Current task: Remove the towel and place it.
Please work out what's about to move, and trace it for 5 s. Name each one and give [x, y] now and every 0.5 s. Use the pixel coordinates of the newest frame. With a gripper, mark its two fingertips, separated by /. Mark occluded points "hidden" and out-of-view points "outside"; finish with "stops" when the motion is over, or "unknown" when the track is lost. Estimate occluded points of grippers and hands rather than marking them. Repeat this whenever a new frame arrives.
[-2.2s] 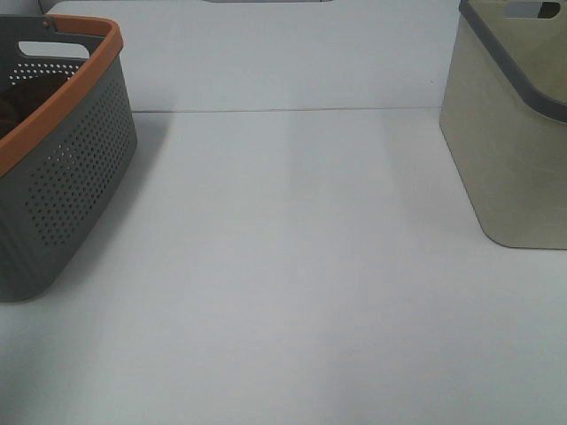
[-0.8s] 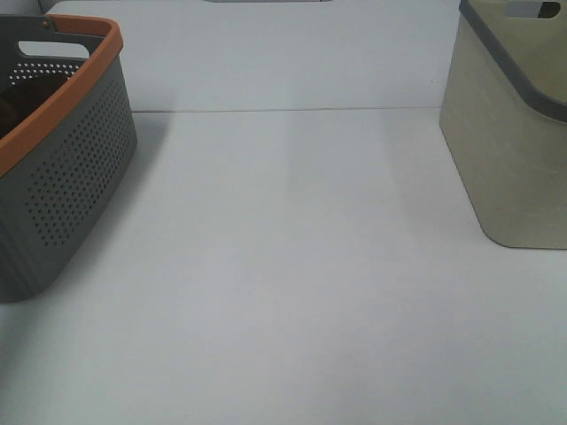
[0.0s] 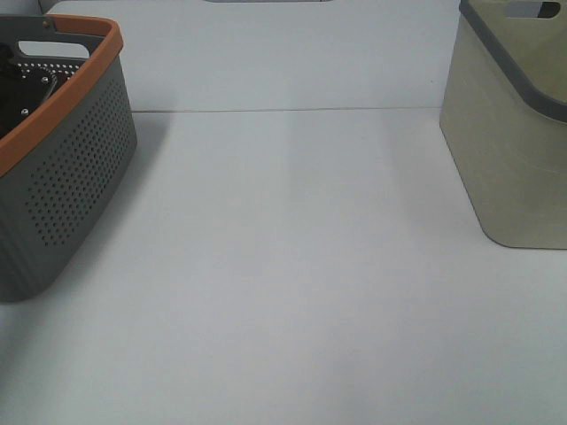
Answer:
brown towel: [23, 108] hidden hidden hidden hidden [17, 99] [12, 102] [10, 102] [21, 76] [100, 48] [181, 55]
left gripper: [37, 149]/[69, 120] [48, 150]/[74, 125] [60, 142]/[67, 135] outside outside outside outside outside outside outside outside

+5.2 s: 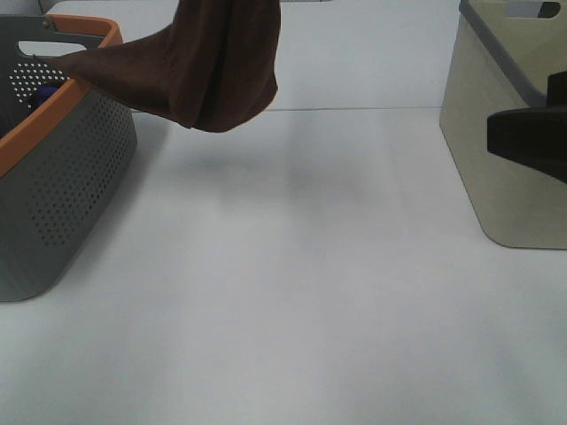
brown towel: [206, 64] [336, 98] [317, 95] [326, 101] [322, 100] [315, 101] [321, 97] [315, 97] [311, 101] [310, 102] [315, 95]
right gripper: [489, 133]/[549, 88] [445, 120]/[497, 76] [414, 96]/[460, 59] [372, 88]/[407, 60] [351, 113]/[379, 87] [335, 144]/[358, 119] [318, 147]/[343, 121] [311, 159]/[332, 140] [341, 159]/[344, 154] [392, 128]/[394, 122] [442, 77]/[444, 71]

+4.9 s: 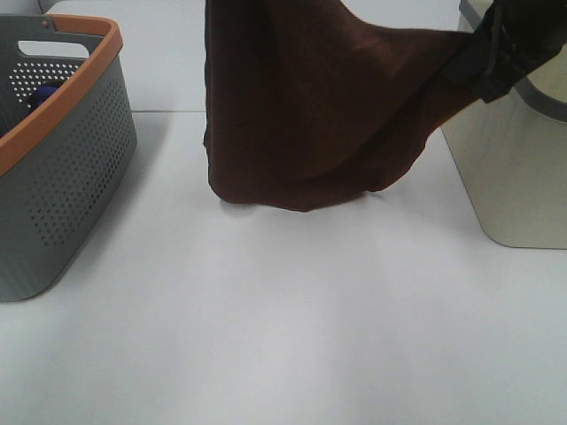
brown towel: [315, 99] [315, 67] [308, 41] [312, 93] [315, 145] [314, 170] [312, 189] [310, 209] stops
left gripper: outside outside outside outside [213, 161]/[220, 158] [204, 181]/[211, 178] [194, 203]/[201, 201] [184, 226]/[191, 223] [194, 176]/[203, 171] [206, 121]/[216, 113] [209, 74]/[221, 63]
right gripper: [442, 77]/[444, 71] outside outside outside [394, 132]/[400, 134] [392, 176]/[409, 173] [390, 227]/[419, 219] [387, 277]/[429, 264] [414, 211]/[470, 198] [444, 136]/[514, 125] [472, 89]/[555, 81]

